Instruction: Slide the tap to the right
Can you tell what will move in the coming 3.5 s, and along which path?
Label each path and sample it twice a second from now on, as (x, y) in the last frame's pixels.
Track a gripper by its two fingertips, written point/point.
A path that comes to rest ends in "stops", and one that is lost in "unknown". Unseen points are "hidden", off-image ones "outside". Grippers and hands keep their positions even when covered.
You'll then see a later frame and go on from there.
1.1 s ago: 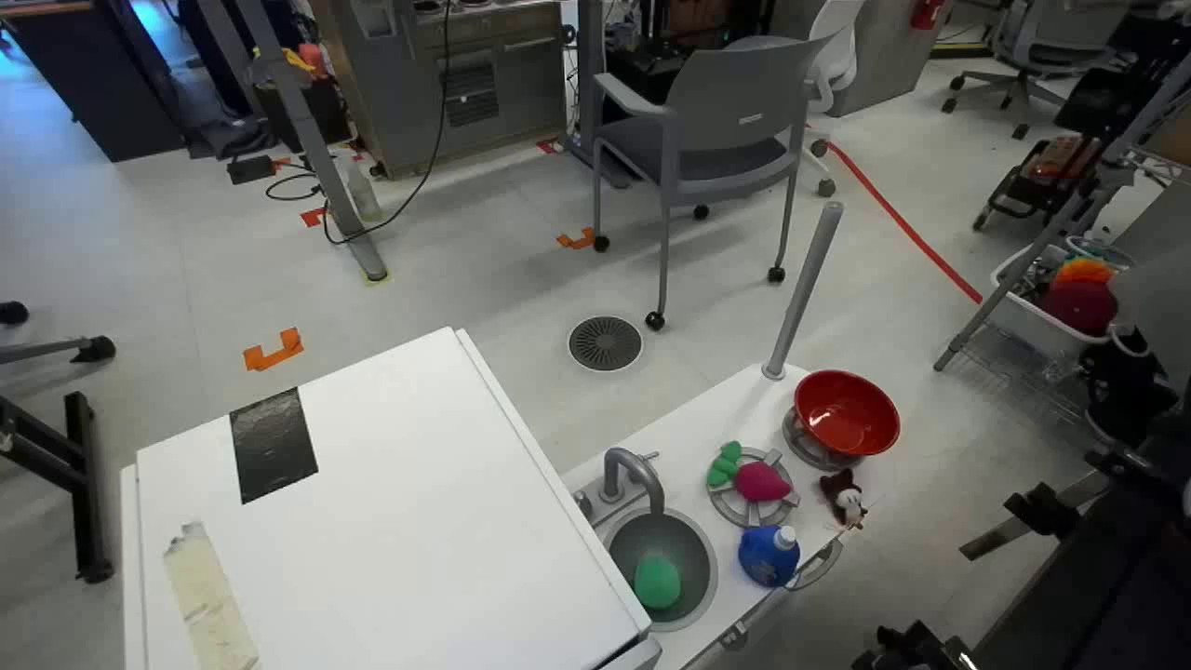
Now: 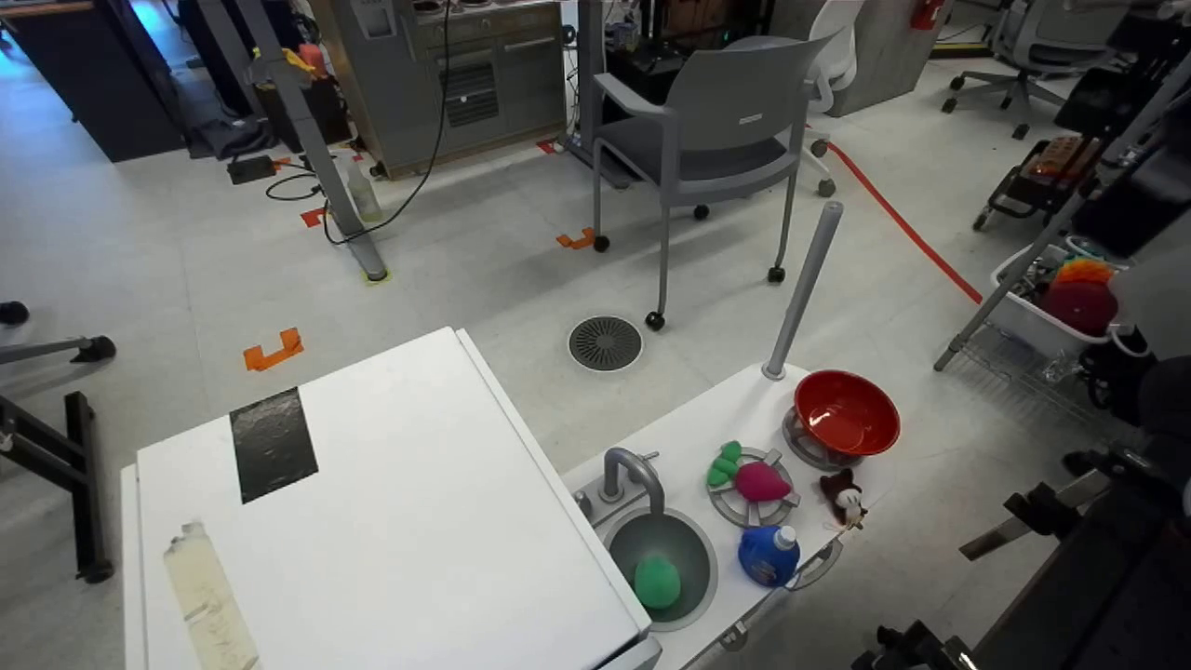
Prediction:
gripper: (1173, 166)/(1107, 229) (925, 311)/(863, 366) (876, 365)/(819, 402) (815, 414)/(760, 443) (739, 450)/(680, 480) (683, 478)/(626, 514) (680, 476)/(627, 512) (706, 465)/(655, 498)

